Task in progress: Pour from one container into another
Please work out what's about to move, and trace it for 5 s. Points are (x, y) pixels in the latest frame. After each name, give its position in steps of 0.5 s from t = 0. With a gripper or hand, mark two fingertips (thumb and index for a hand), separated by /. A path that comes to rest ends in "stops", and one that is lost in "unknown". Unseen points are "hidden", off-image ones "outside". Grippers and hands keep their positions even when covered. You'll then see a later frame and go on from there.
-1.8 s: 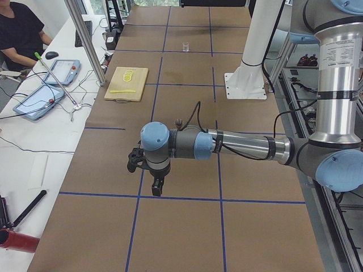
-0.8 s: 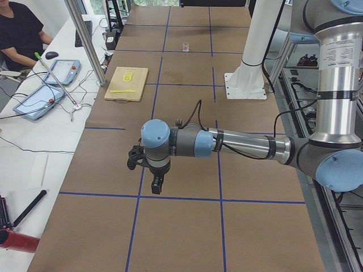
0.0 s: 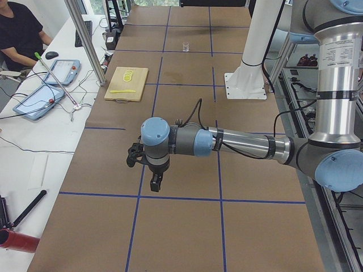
human hand on the right: outside outside outside outside outside outside (25, 15)/(23, 15) (34, 6)/(32, 2) (34, 6)/(31, 2) (30, 13)/(27, 11) (25, 22)/(23, 23)
robot's left gripper: (157, 188)/(163, 168) (155, 180)/(162, 160) (148, 168)/(158, 151) (154, 144)/(161, 129) (161, 122)/(165, 107) (168, 113)/(169, 99) (175, 116)/(177, 102) (180, 119)/(182, 106) (183, 125)/(184, 113) (184, 129)/(185, 117) (184, 133)/(184, 121)

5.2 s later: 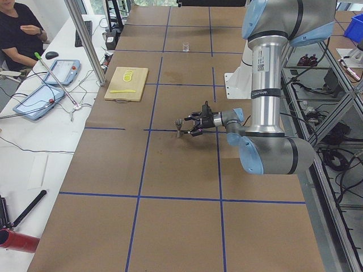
steel jigger: (179, 128) (179, 128) (179, 128) (179, 128) (179, 128) (179, 128) (179, 127) (178, 122) (178, 116) (178, 112) (178, 108)
human hand on the left: (39, 61)/(41, 64) (40, 59)/(43, 61) (41, 56)/(44, 58) stops
human hand on the right: (23, 27)/(20, 28) (30, 34)/(29, 36) (37, 41)/(37, 45) (43, 48)/(44, 52) stops
robot's left gripper: (183, 132)/(184, 120) (182, 134)/(183, 122) (180, 135)/(180, 124) (178, 135)/(179, 124) (176, 136)/(176, 126) (175, 135)/(175, 128) (174, 131)/(174, 128) (173, 126)/(174, 123) (174, 118)/(174, 115) (174, 116)/(174, 113) (173, 112)/(174, 109)
robot's right gripper: (180, 8)/(178, 5) (180, 8)/(178, 5) (180, 8)/(178, 5) (180, 8)/(178, 5) (179, 8)/(178, 5) (179, 8)/(178, 5) (179, 8)/(178, 5) (178, 8)/(177, 5) (174, 17)/(172, 13) (177, 29)/(176, 25) (185, 39)/(184, 34)

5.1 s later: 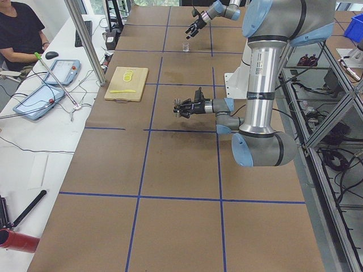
robot's right gripper: (186, 39)/(186, 34) (191, 41)/(190, 35) (192, 46)/(191, 39) (192, 51)/(191, 44) (190, 50)/(189, 44) (188, 50)/(188, 44) (187, 51)/(186, 45) (186, 51)/(186, 45) (184, 51)/(185, 45) stops

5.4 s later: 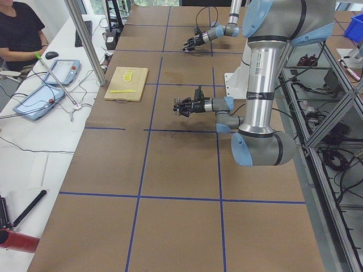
steel jigger: (178, 107) (178, 103) (178, 94) (178, 87) (179, 82) (180, 76) (179, 75) (179, 75) (179, 74) (180, 72) (181, 71)
small clear glass cup: (185, 47) (182, 46) (180, 47) stops
human hand on the left: (43, 49)/(47, 49) (43, 49)/(47, 48) (42, 52)/(45, 52) (41, 54)/(45, 55) (41, 54)/(45, 56) (41, 54)/(45, 56) (41, 54)/(45, 56) (41, 54)/(45, 56) (41, 55)/(44, 56) (40, 56)/(44, 58) (40, 58)/(43, 59)
robot's left gripper: (173, 110)/(174, 107) (173, 104)/(174, 102) (173, 98)/(174, 96) (174, 89)/(175, 87) (176, 84)/(178, 83) (178, 78)/(179, 76) (177, 79)/(179, 77) (176, 78)/(178, 77) (177, 74)/(178, 72) stops
robot's right gripper: (183, 50)/(183, 47) (179, 49)/(179, 45) (177, 50)/(176, 46) (175, 51)/(174, 47) (175, 51)/(174, 47) (174, 50)/(173, 46) (174, 50)/(173, 45) (173, 48)/(172, 43) (173, 48)/(172, 42) (174, 48)/(172, 43) (175, 51)/(174, 45)

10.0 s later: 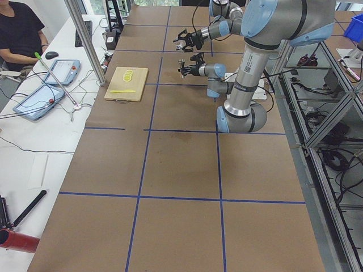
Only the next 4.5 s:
steel jigger: (181, 69) (181, 68) (181, 68) (181, 71) (179, 77) (178, 85) (177, 95) (177, 112) (179, 122) (181, 126)
robot's left gripper: (179, 71)/(180, 70) (179, 71)/(180, 70) (179, 70)/(180, 69) (178, 72)/(180, 70) (175, 77)/(176, 76) (173, 88)/(175, 87) (173, 101)/(174, 99) (174, 121)/(175, 119) (176, 127)/(177, 124) (177, 130)/(178, 128)

